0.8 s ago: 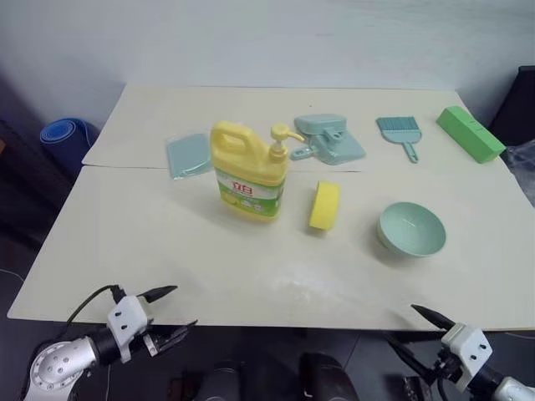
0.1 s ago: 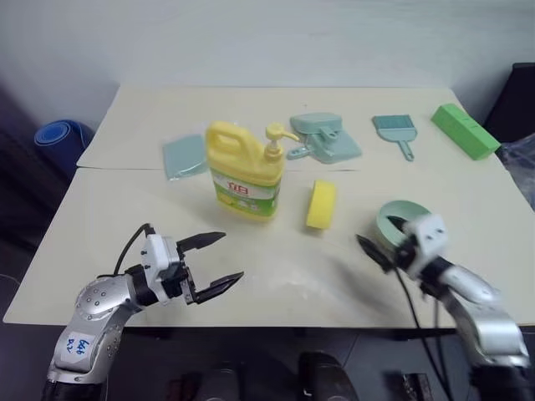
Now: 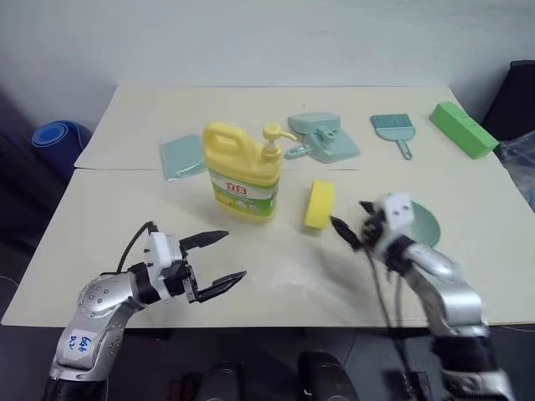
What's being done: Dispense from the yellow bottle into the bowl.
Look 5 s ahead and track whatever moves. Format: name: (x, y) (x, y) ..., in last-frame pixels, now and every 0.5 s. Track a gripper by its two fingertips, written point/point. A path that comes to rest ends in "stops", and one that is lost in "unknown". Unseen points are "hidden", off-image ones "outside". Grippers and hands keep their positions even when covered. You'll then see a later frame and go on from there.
yellow sponge: (319, 205) (317, 204) (321, 196) (419, 191) (465, 199) (475, 214) (478, 217) (478, 218) (469, 216) (465, 216) (463, 219)
light green bowl: (407, 226) (406, 226) (408, 226) (403, 223) (407, 223) (415, 225) (403, 220) (365, 182) (331, 158) (318, 158) (316, 157)
left gripper: (229, 232)/(247, 272) (228, 235)/(248, 272) (230, 231)/(250, 269) (235, 224)/(254, 263) (238, 223)/(256, 263) (240, 225)/(257, 265) (230, 213)/(249, 251) (248, 139)/(263, 163) (286, 96)/(292, 105) (298, 101)/(301, 104) (298, 112)/(301, 115)
right gripper: (329, 216)/(359, 201) (306, 205)/(331, 196) (306, 194)/(331, 187) (401, 189)/(426, 183) (413, 205)/(439, 196) (374, 230)/(399, 217) (367, 229)/(381, 223) (340, 205)/(348, 197) (312, 191)/(319, 179) (300, 189)/(307, 178) (297, 187)/(305, 176)

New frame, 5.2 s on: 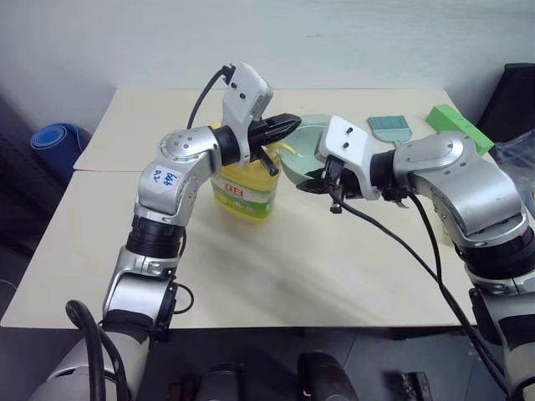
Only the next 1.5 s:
yellow sponge: (461, 221) (463, 219) (465, 216) (470, 214)
light green bowl: (317, 156) (333, 171) (355, 190) (373, 206)
left gripper: (298, 117)/(302, 120) (270, 151)/(273, 154) (236, 189)/(238, 194) (206, 226)/(211, 236)
right gripper: (296, 186)/(304, 175) (311, 198)/(319, 186) (332, 213)/(338, 203) (346, 228)/(353, 214)

